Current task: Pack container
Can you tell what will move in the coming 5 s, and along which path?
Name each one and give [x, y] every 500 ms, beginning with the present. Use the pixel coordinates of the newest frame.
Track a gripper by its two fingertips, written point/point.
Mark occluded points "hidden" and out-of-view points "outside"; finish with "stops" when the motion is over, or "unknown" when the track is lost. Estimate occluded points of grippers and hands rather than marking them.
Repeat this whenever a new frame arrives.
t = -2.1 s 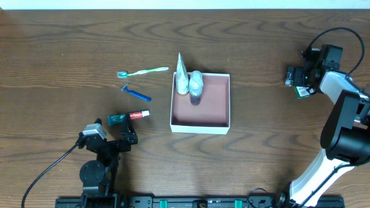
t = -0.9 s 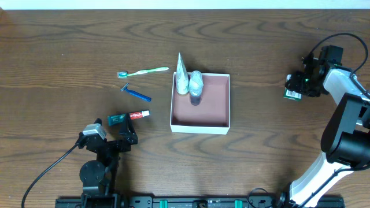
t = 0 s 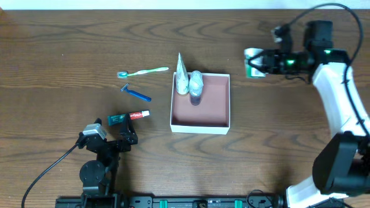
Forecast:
green and white soap box: [255, 63] [234, 75] [218, 86] [216, 89] [215, 93] stops
robot's left gripper: [100, 119]/[127, 115] [100, 119]/[127, 115] [100, 119]/[127, 115] [100, 119]/[127, 115] [100, 119]/[127, 115] [100, 119]/[127, 115] [100, 119]/[127, 115] [100, 119]/[127, 115] [103, 120]/[130, 116] [107, 129]/[133, 122] [108, 115]/[134, 106]
robot's right gripper: [253, 62]/[261, 63] [208, 77]/[219, 78] [210, 85]/[222, 86] [210, 89]/[222, 90] [205, 84]/[223, 86] [213, 74]/[234, 77] [304, 54]/[330, 73] [314, 67]/[337, 87] [306, 70]/[328, 90] [305, 73]/[327, 93] [305, 73]/[327, 93]

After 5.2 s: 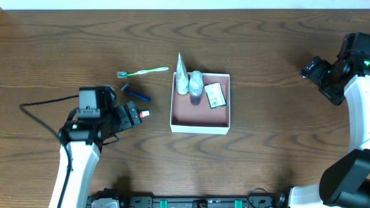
Colgate toothpaste tube: [128, 117] [128, 117] [128, 117] [129, 117] [129, 119] [128, 122] [127, 124] [128, 124] [128, 105] hidden hidden
robot's left gripper: [112, 121]/[138, 111] [120, 124]/[141, 109] [119, 126]/[129, 102] [124, 129]/[131, 105] [125, 142]/[134, 119] [124, 136]/[134, 121] [124, 128]/[129, 122] [128, 127]/[131, 125] [123, 102]/[126, 100] [164, 93]/[167, 93] [198, 83]/[201, 84]

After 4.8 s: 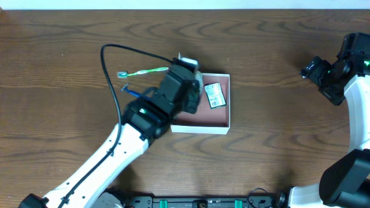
robot's left gripper: [187, 87]/[191, 88] [205, 91]/[207, 93] [201, 108]/[202, 111] [200, 106]/[201, 119] [156, 78]/[179, 87] [127, 97]/[158, 88] [114, 100]/[132, 80] [118, 103]/[136, 84] [127, 100]/[144, 82] [128, 104]/[146, 86] [128, 104]/[146, 87]

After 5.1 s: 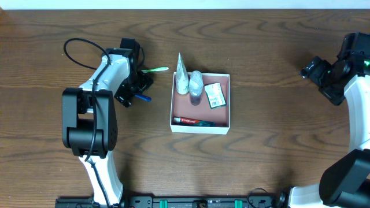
blue razor: [136, 93] [136, 94] [136, 96] [135, 96] [140, 83] hidden hidden hidden hidden hidden hidden
robot's left gripper: [129, 104]/[146, 89] [132, 101]/[142, 91] [136, 96]/[137, 95] [136, 98]/[136, 97] [139, 79]/[140, 78] [193, 89]/[194, 90] [212, 94]/[213, 95] [206, 103]/[206, 104] [196, 102]/[199, 111] [201, 101]/[205, 118] [219, 83]/[227, 105]

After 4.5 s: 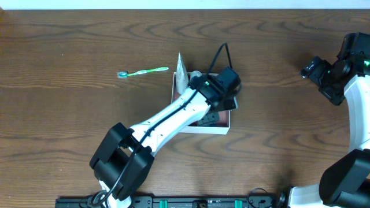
green toothbrush: [142, 72] [142, 72] [142, 72] [142, 72] [142, 72] [142, 72] [142, 72] [143, 73] [142, 82] [140, 91] [138, 92]
robot's left gripper: [201, 101]/[205, 118] [219, 83]/[227, 105] [135, 37]/[173, 45] [116, 43]/[145, 34] [130, 64]/[147, 43] [131, 83]/[142, 61] [133, 88]/[142, 66] [133, 92]/[143, 70] [133, 102]/[145, 82] [131, 101]/[144, 89] [135, 93]/[137, 91]

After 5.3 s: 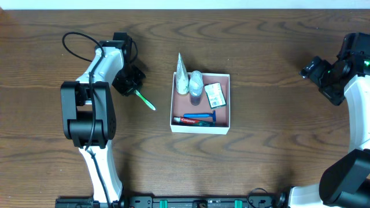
green toothbrush: [137, 92] [133, 81] [156, 80] [189, 88] hidden hidden hidden [200, 112] stops
robot's left gripper: [135, 92]/[137, 91] [131, 79]/[132, 78] [148, 71]/[149, 71] [196, 81]/[196, 81] [208, 92]/[209, 93] [206, 103]/[206, 103] [206, 101]/[207, 110] [203, 93]/[207, 121] [188, 84]/[208, 115] [117, 97]/[156, 114] [55, 137]/[101, 138]

